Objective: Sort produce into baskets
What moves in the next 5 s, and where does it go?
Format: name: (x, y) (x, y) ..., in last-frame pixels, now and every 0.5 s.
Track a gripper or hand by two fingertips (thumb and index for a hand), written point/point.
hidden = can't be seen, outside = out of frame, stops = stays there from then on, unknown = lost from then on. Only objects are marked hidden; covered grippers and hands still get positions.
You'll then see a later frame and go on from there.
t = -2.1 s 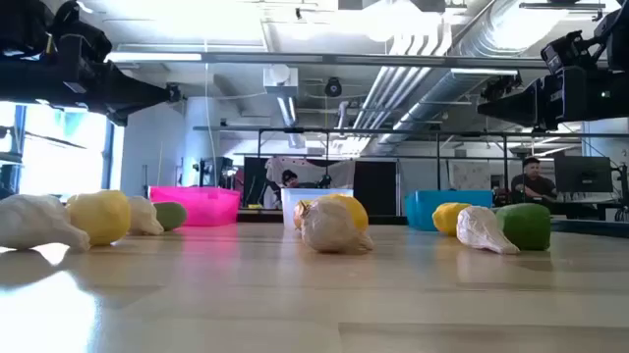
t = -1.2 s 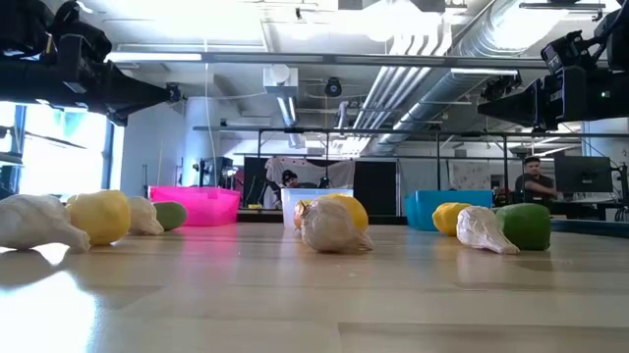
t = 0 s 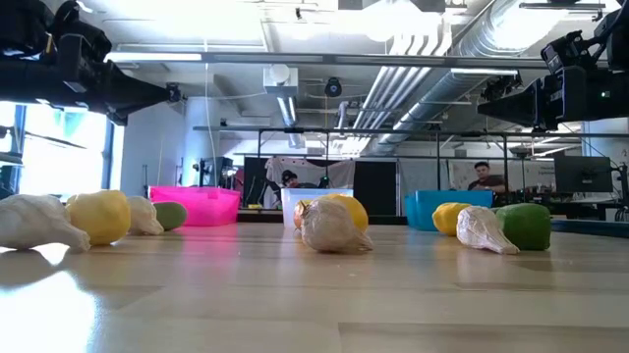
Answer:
green lime: (168, 216) (168, 216) (168, 216) (168, 216) (168, 216) (167, 216) (167, 212) (275, 147) (309, 175) (312, 184) hidden
robot's left gripper: (170, 94)/(170, 94) (168, 64)/(168, 64) (195, 128)/(195, 128) (194, 159)/(194, 158) (179, 182)/(182, 184) (160, 209)/(162, 212) (156, 214)/(155, 212) (275, 152)/(276, 151) (303, 183)/(302, 183) (306, 194)/(304, 193) (308, 200)/(306, 199)

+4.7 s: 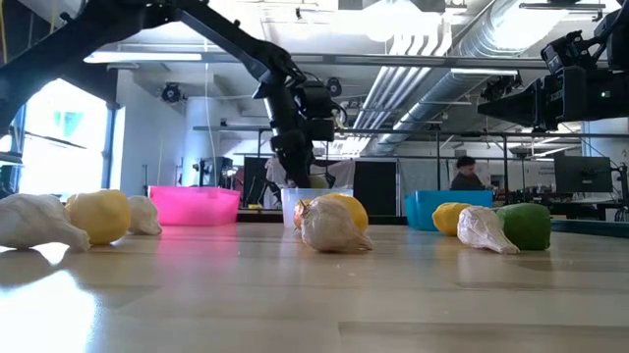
robot's left gripper: (307, 193)/(305, 193) (308, 205)/(306, 204) (309, 204)/(307, 203) (317, 176)/(317, 176) (341, 125)/(341, 125) (299, 111)/(299, 111) (263, 97)/(263, 97) (257, 112)/(257, 112) stops
robot's right gripper: (479, 112)/(479, 112) (479, 112)/(479, 112) (479, 112)/(479, 112) (479, 112)/(479, 112) (480, 107)/(480, 108) (480, 107)/(480, 107) (480, 108)/(480, 108) (471, 114)/(470, 114) (452, 132)/(453, 143) (406, 152)/(411, 163) (338, 191)/(349, 197)

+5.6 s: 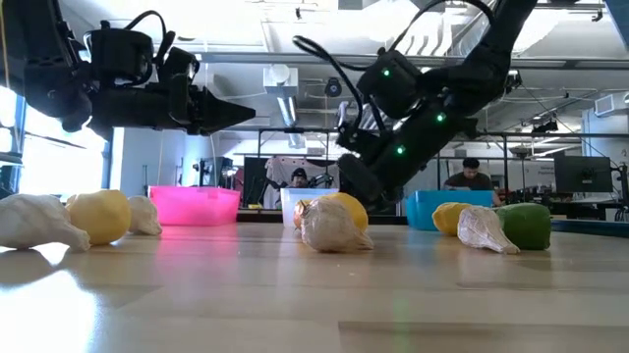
white garlic bulb: hidden (333, 170) (378, 155) (426, 192) hidden hidden hidden hidden hidden hidden hidden
yellow lemon: (456, 219) (456, 219) (456, 219) (456, 219) (456, 219) (456, 219) (456, 219) (456, 219) (456, 219) (418, 215) (337, 178)
robot's left gripper: (257, 115)/(257, 115) (257, 122)/(257, 122) (255, 127)/(255, 127) (263, 129)/(263, 129) (263, 143)/(263, 143) (262, 149)/(262, 149) (262, 150)/(262, 150) (260, 157)/(260, 157) (257, 165)/(257, 165) (244, 148)/(244, 148) (238, 118)/(238, 118)
robot's right gripper: (325, 228)/(337, 227) (331, 224)/(335, 223) (393, 153)/(397, 154) (427, 205)/(432, 205) (428, 222)/(439, 220) (421, 169)/(431, 169) (445, 157)/(442, 162) (460, 202)/(444, 194) (472, 226)/(450, 219) (429, 221)/(423, 220) (282, 154)/(285, 157)

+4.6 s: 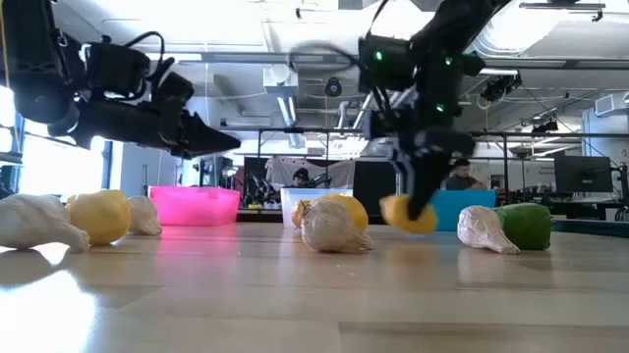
yellow lemon: (409, 214) (319, 169) (242, 137) (220, 160) (212, 174) hidden hidden hidden hidden hidden hidden
robot's left gripper: (241, 145)/(241, 145) (234, 112)/(234, 112) (216, 85)/(216, 85) (210, 68)/(210, 68) (207, 72)/(207, 72) (206, 74)/(206, 74) (207, 78)/(207, 78) (207, 83)/(207, 83) (226, 75)/(226, 75) (215, 56)/(215, 56) (124, 37)/(124, 37)
robot's right gripper: (407, 217)/(403, 215) (267, 146)/(271, 150) (228, 130)/(236, 135) (202, 154)/(211, 158) (202, 170)/(213, 175) (201, 171)/(214, 177) (211, 172)/(211, 172) (261, 143)/(261, 143) (347, 137)/(347, 137) (373, 141)/(373, 141) (373, 140)/(373, 140)

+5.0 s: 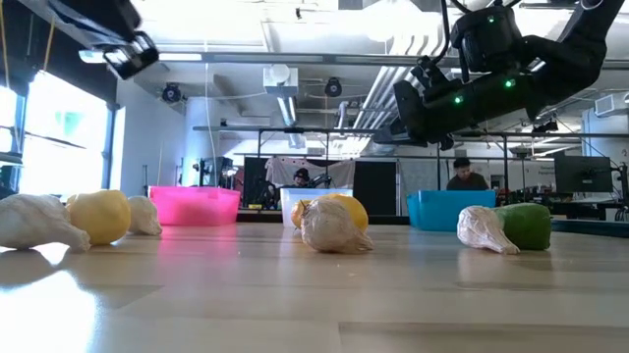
green lime: hidden hidden hidden hidden hidden hidden hidden (184, 136) (244, 144) (307, 165) (313, 191)
robot's left gripper: (124, 37)/(124, 37) outside outside outside outside outside outside (81, 137)/(41, 133) (288, 138)/(286, 139) (304, 159)/(305, 161) (312, 186)/(313, 188)

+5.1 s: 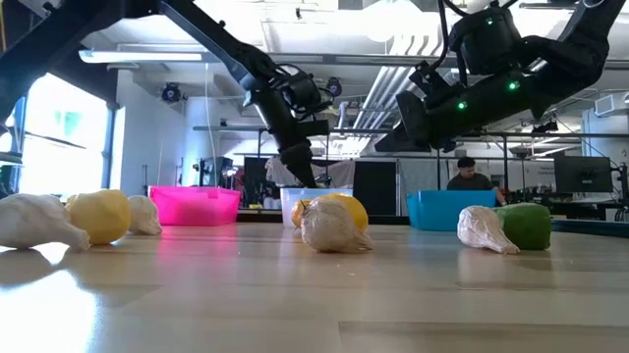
yellow lemon: (308, 216) (308, 216) (308, 216) (308, 216) (308, 216) (308, 216) (308, 216) (305, 216) (252, 174) (219, 161) (213, 174)
human hand: outside outside (75, 67)/(59, 44) (63, 37)/(49, 18) outside outside outside outside outside outside outside
robot's left gripper: (313, 186)/(313, 188) (309, 195)/(309, 196) (313, 195)/(313, 198) (328, 182)/(328, 182) (322, 120)/(322, 120) (270, 88)/(270, 87) (226, 84)/(226, 84) (219, 92)/(219, 92) (212, 65)/(212, 65) (203, 61)/(203, 61) (201, 69)/(201, 69)
robot's right gripper: (375, 149)/(375, 149) (375, 149)/(375, 149) (375, 149)/(375, 149) (374, 150)/(374, 150) (345, 150)/(354, 154) (302, 182)/(318, 183) (297, 202)/(314, 200) (303, 211)/(311, 213) (248, 150)/(254, 153) (213, 150)/(220, 152) (212, 181)/(219, 184)

